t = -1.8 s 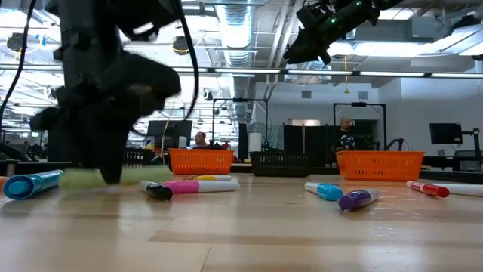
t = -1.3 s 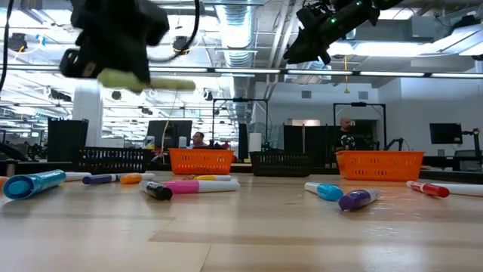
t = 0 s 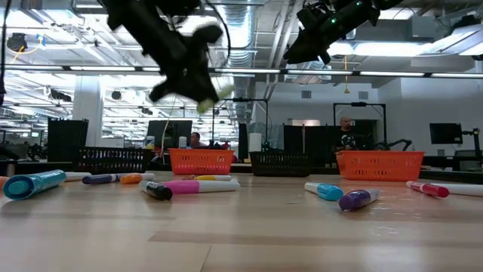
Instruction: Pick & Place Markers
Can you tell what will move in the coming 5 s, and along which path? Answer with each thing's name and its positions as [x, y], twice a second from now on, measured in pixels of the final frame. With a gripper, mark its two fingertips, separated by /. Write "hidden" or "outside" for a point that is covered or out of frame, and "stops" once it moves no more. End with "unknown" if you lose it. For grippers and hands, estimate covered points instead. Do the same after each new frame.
pale yellow highlighter: [216, 99] [226, 110] [217, 101] [210, 117] [205, 149] [206, 149] hidden hidden hidden hidden hidden
robot's left gripper: [212, 108]/[216, 104] [222, 119]/[225, 117] [212, 107]/[214, 106] [203, 119]/[204, 119] [192, 154]/[192, 155] [192, 154]/[192, 155] [191, 154]/[190, 155] [193, 153]/[192, 155] [201, 112]/[201, 114] [216, 89]/[218, 87] [216, 79]/[224, 69]
robot's right gripper: [284, 58]/[287, 62] [284, 57]/[286, 61] [282, 53]/[284, 57] [281, 53]/[284, 57] [282, 54]/[285, 57] [285, 69]/[289, 72] [306, 58]/[311, 61] [310, 54]/[314, 58] [311, 53]/[315, 56] [334, 54]/[337, 58] [338, 47]/[341, 51]

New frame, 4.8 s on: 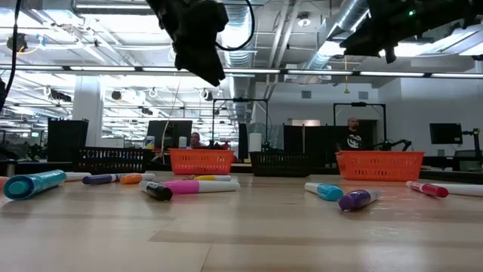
teal highlighter: [35, 184] [35, 184] [35, 184] [35, 184] [33, 184] [29, 184] [26, 184] [29, 182] [53, 125] [113, 63] [174, 46]
robot's left gripper: [217, 85]/[221, 79] [213, 75]/[226, 61] [160, 88]/[183, 74] [66, 140]/[101, 133] [41, 157]/[72, 153] [25, 176]/[52, 175] [10, 204]/[37, 203] [24, 194]/[39, 194] [65, 139]/[79, 135] [135, 56]/[141, 48] [182, 51]/[187, 43]
robot's right gripper: [339, 48]/[342, 52] [337, 44]/[339, 49] [336, 40]/[338, 45] stops

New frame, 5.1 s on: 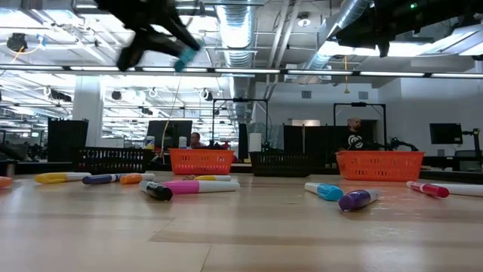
teal highlighter: [187, 56] [215, 82] [221, 95] [215, 114] [205, 135] [201, 141] hidden hidden hidden hidden hidden
robot's left gripper: [195, 59]/[199, 53] [232, 81]/[235, 78] [226, 93]/[228, 93] [220, 102]/[221, 103] [211, 140]/[212, 141] [205, 142]/[205, 142] [205, 151]/[205, 151] [208, 155]/[208, 155] [210, 154]/[211, 155] [220, 129]/[220, 130] [234, 85]/[241, 77]
robot's right gripper: [336, 38]/[337, 43] [338, 48]/[340, 52] stops

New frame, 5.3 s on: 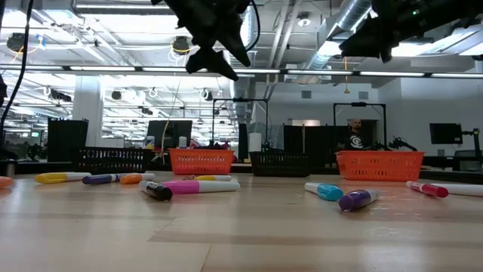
white marker with yellow cap: [63, 178] [63, 178] [63, 178] [63, 178] [63, 178] [66, 178] [74, 168] [100, 147] [179, 91] [208, 69] [211, 66]
robot's left gripper: [236, 79]/[247, 66] [198, 93]/[215, 82] [127, 132]/[150, 128] [69, 140]/[95, 137] [60, 166]/[85, 166] [63, 182]/[76, 183] [67, 182]/[74, 183] [93, 154]/[99, 153] [189, 92]/[192, 87] [211, 69]/[213, 64] [213, 65]/[215, 60]
robot's right gripper: [339, 50]/[340, 54] [339, 50]/[340, 54] [339, 50]/[340, 54] [339, 50]/[340, 54] [339, 50]/[340, 54] [339, 50]/[340, 54] [339, 50]/[340, 54] [339, 50]/[340, 54] [310, 43]/[309, 52] [266, 48]/[263, 68] [228, 45]/[226, 67]

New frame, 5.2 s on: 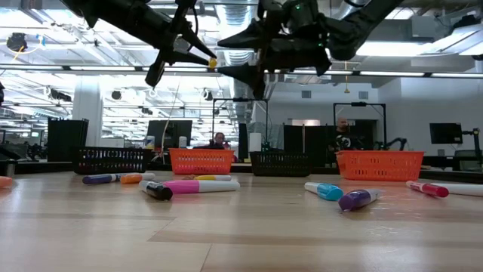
white marker with yellow cap: [212, 65] [213, 63] [214, 61] [216, 60] [217, 66] [218, 67] [223, 74] [249, 96] [275, 117] [275, 144] [278, 153]
robot's left gripper: [213, 64]/[215, 59] [214, 62]/[216, 58] [215, 60]/[217, 55] [216, 57]/[218, 52] [217, 59]/[219, 54] [216, 61]/[222, 47] [212, 55]/[220, 35] [202, 69]/[211, 53] stops
robot's right gripper: [219, 46]/[218, 68] [212, 43]/[211, 66] [211, 49]/[211, 69] [210, 52]/[210, 64] [210, 56]/[210, 58] [211, 57]/[211, 59] [218, 68]/[219, 70] [244, 104]/[245, 105] [272, 119]/[273, 119] [276, 151]/[277, 151] [282, 161]/[283, 161]

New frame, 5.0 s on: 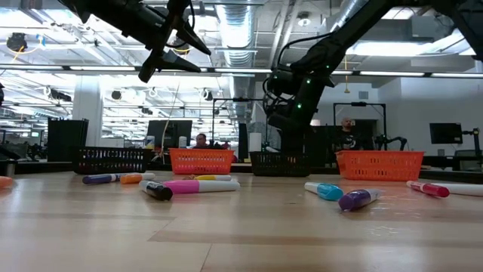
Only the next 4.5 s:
robot's left gripper: [201, 71]/[210, 55] [201, 71]/[210, 55] [201, 71]/[210, 57] [196, 80]/[205, 66] [196, 79]/[205, 65] [197, 77]/[205, 61] [197, 76]/[205, 60] [197, 76]/[205, 61] [197, 65]/[201, 51] [180, 62]/[181, 47]
robot's right gripper: [282, 161]/[283, 161] [277, 158]/[282, 158] [263, 106]/[264, 116] [294, 67]/[289, 78] [314, 88]/[313, 98] [324, 105]/[324, 113] [310, 104]/[320, 112] [308, 144]/[321, 149] [318, 165]/[332, 168] [314, 193]/[329, 195]

